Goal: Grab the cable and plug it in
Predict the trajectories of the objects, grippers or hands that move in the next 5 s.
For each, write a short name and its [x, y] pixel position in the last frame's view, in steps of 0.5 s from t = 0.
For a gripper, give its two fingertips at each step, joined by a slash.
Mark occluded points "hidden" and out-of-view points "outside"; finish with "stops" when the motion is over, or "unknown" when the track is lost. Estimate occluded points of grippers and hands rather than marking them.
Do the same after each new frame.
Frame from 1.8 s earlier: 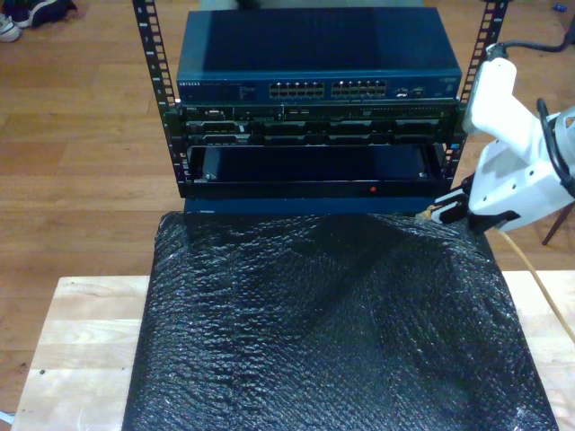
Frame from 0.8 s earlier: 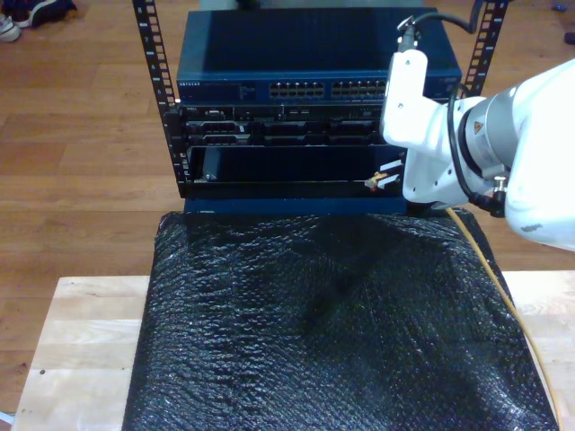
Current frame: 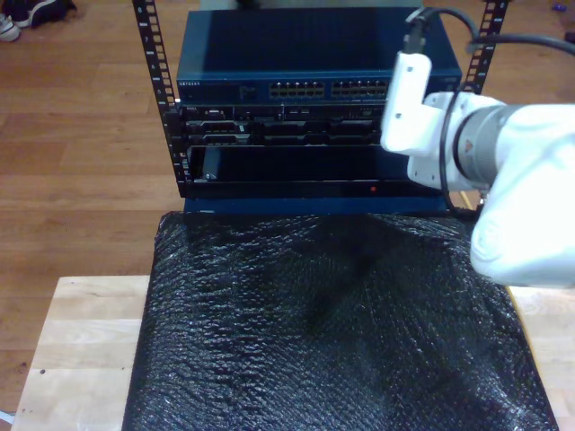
yellow ethernet cable: [494, 260] [487, 253] [481, 260] [466, 259] [459, 260] [459, 255] [462, 246] [460, 240] [469, 238] stops
white robot gripper: [394, 131]/[392, 145] [376, 122]/[374, 136] [365, 141]/[363, 155] [339, 145]/[338, 159] [329, 149]/[329, 163] [332, 140]/[331, 154] [342, 122]/[341, 135] [350, 109]/[347, 121] [376, 106]/[373, 116] [384, 104]/[382, 113] [388, 101]/[386, 109]

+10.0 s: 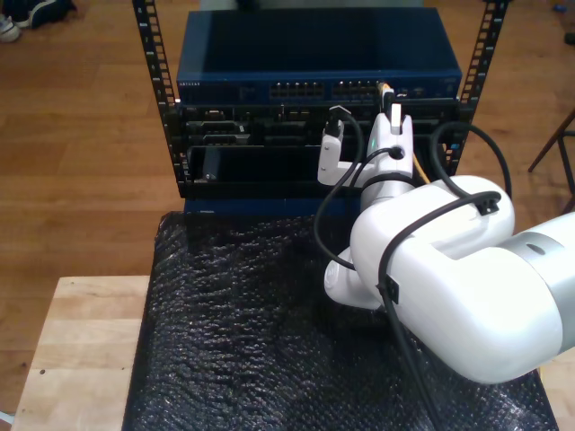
white robot gripper: [387, 89]/[385, 98] [387, 88]/[385, 97] [386, 88]/[385, 97] [386, 89]/[385, 98] [387, 87]/[385, 96] [386, 85]/[385, 94] [386, 83]/[385, 92] [386, 83]/[385, 93] [385, 81]/[384, 97] [393, 85]/[391, 104] [409, 82]/[407, 104]

